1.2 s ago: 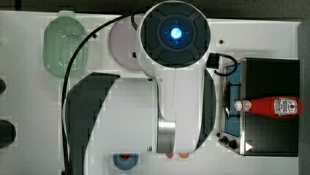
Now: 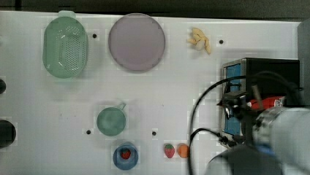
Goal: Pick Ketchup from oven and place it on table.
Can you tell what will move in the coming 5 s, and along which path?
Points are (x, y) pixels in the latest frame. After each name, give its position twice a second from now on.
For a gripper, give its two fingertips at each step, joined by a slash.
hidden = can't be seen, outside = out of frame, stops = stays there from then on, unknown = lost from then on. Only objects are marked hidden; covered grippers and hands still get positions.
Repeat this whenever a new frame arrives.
red ketchup bottle: (270, 106) (270, 106) (270, 106) (270, 107) (270, 108) (274, 106) (266, 94) (235, 68) (177, 59) hidden hidden
gripper: (241, 138)/(228, 104) (266, 128)/(261, 98) (281, 120)/(281, 93) (279, 119)/(282, 95) (274, 122)/(276, 99) (279, 119)/(280, 101) (291, 107)/(288, 86) (251, 77)/(240, 49) (167, 80)/(150, 62) (149, 104)/(138, 91) (161, 111)/(151, 98)

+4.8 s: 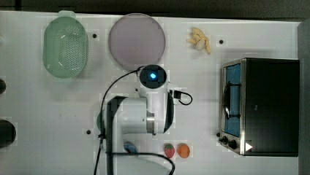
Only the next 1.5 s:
gripper: (156, 110)/(146, 97) (166, 110)/(155, 94) (168, 104)/(156, 85) (170, 91)/(150, 63)

